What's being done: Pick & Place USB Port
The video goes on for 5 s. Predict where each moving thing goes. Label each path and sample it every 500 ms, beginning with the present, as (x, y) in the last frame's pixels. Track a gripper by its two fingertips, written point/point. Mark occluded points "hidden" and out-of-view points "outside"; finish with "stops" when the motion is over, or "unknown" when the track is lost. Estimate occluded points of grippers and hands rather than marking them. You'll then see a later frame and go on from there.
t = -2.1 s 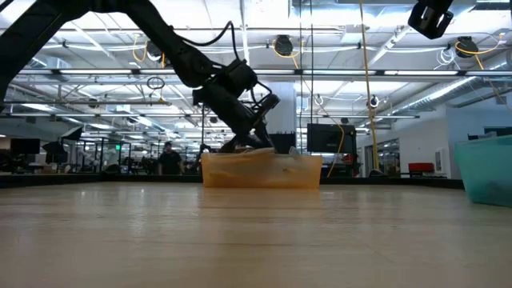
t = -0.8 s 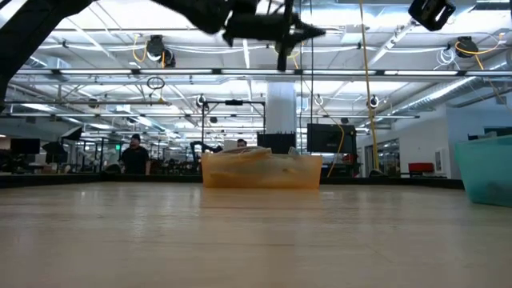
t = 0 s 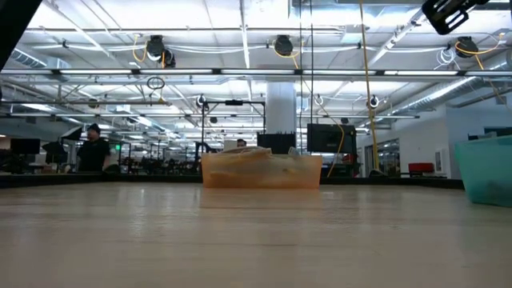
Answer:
robot's left gripper: outside outside (259, 11)/(259, 11) (255, 124)/(255, 124) (252, 138)/(252, 138) (243, 176)/(243, 176) (241, 175)/(241, 175) (258, 149)/(258, 149) (265, 108)/(265, 108) (265, 107)/(265, 107) (260, 111)/(260, 111)
robot's right gripper: outside (427, 35)/(427, 35) (401, 33)/(401, 33) outside outside outside outside (384, 18)/(384, 18) (429, 142)/(429, 142) (491, 177)/(491, 177) outside

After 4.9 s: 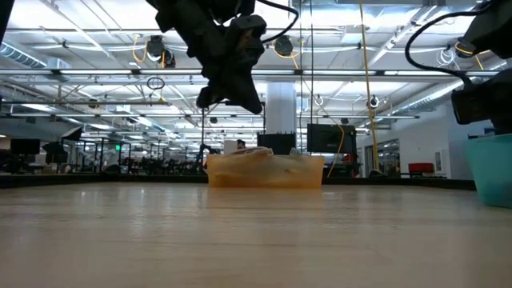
robot's left gripper: (261, 110)/(261, 110) (260, 110)/(260, 110) (257, 113)/(257, 113) (256, 113)/(256, 113) (256, 113)/(256, 113) (256, 116)/(256, 116) (289, 85)/(289, 85) (280, 96)/(280, 96) (278, 98)/(278, 98) stops
robot's right gripper: outside outside outside outside outside (475, 136)/(475, 136) (378, 65)/(378, 65) (366, 90)/(366, 90) (387, 77)/(387, 77) (411, 71)/(411, 71) (405, 78)/(405, 78)

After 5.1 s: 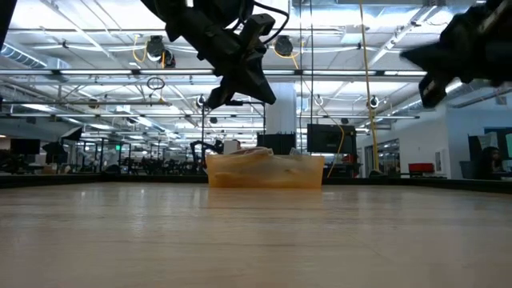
robot's left gripper: (275, 100)/(275, 100) (274, 100)/(274, 100) (277, 28)/(277, 28) outside (214, 8)/(214, 8) (167, 48)/(167, 48) (142, 68)/(142, 68) (134, 79)/(134, 79) (136, 88)/(136, 88) (135, 84)/(135, 82) (135, 83)/(135, 81)
robot's right gripper: (402, 75)/(402, 75) (402, 81)/(402, 81) (402, 85)/(402, 85) (402, 86)/(402, 86) (402, 93)/(402, 93) stops

